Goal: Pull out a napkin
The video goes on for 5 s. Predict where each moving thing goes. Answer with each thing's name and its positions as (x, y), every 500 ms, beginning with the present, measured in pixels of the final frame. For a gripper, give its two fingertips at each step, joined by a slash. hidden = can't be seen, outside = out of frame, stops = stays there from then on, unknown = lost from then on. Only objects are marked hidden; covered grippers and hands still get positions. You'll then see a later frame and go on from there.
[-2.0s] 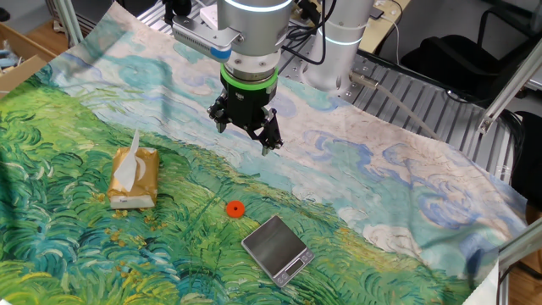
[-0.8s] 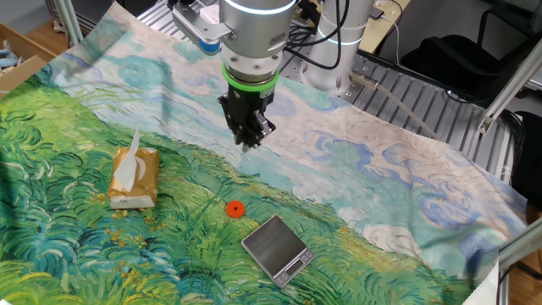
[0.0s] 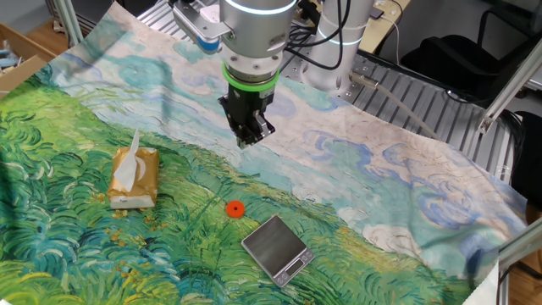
gripper: (245, 144)/(245, 144) (241, 145)/(241, 145) (226, 146)/(226, 146) (204, 145)/(204, 145) (183, 140)/(183, 140) (167, 136)/(167, 136) (156, 134)/(156, 134) stops

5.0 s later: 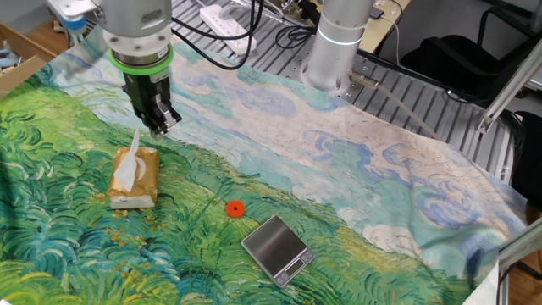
gripper: (157, 137)/(157, 137) (157, 137)/(157, 137) (158, 137)/(158, 137) (157, 137)/(157, 137) (158, 137)/(158, 137) (158, 137)/(158, 137) (157, 138)/(157, 138) (157, 137)/(157, 137) (136, 135)/(136, 135) (92, 132)/(92, 132) (118, 127)/(118, 127)

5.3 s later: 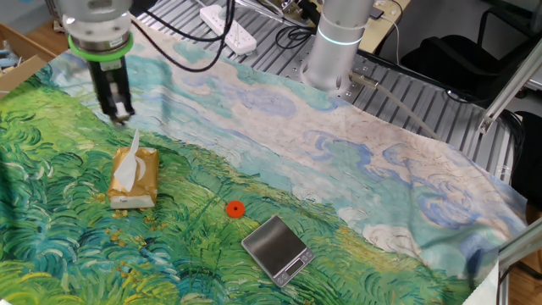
gripper: (119, 129)/(119, 129) (122, 126)/(122, 126) (119, 128)/(119, 128) (120, 128)/(120, 128) (121, 128)/(121, 128) (120, 128)/(120, 128) (121, 128)/(121, 128) (123, 132)/(123, 132) (123, 143)/(123, 143) (125, 146)/(125, 146) (127, 147)/(126, 147)

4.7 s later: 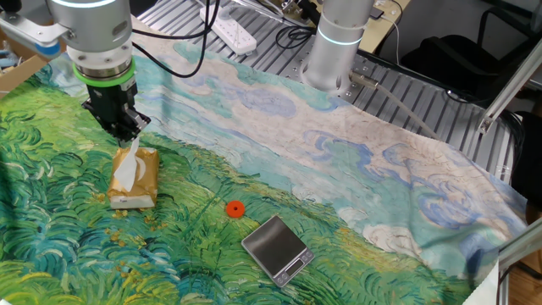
white paper napkin: (128, 167) (128, 167) (128, 167) (128, 167) (128, 167) (127, 167) (127, 167) (126, 162) (126, 145) (126, 121) (136, 110)
gripper: (126, 147)/(126, 147) (133, 149)/(126, 146) (136, 156)/(124, 149) (137, 161)/(122, 152) (137, 164)/(122, 156) (136, 163)/(125, 158) (130, 160)/(130, 160) (126, 146)/(126, 146) (121, 116)/(121, 116) (122, 92)/(122, 92) (135, 86)/(135, 86)

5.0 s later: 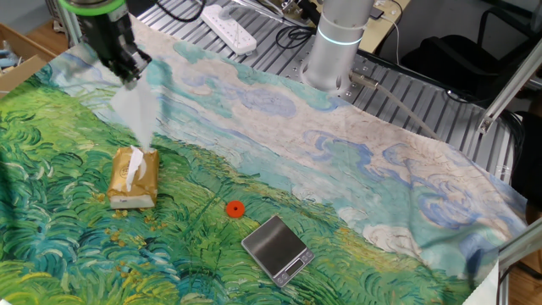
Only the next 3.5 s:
white paper napkin: (136, 110) (153, 107) (171, 107) (183, 115) (189, 153) (191, 162) stops
gripper: (129, 87)/(129, 87) (142, 86)/(142, 86) (169, 86)/(169, 86) (168, 87)/(168, 87) (170, 86)/(169, 86) stops

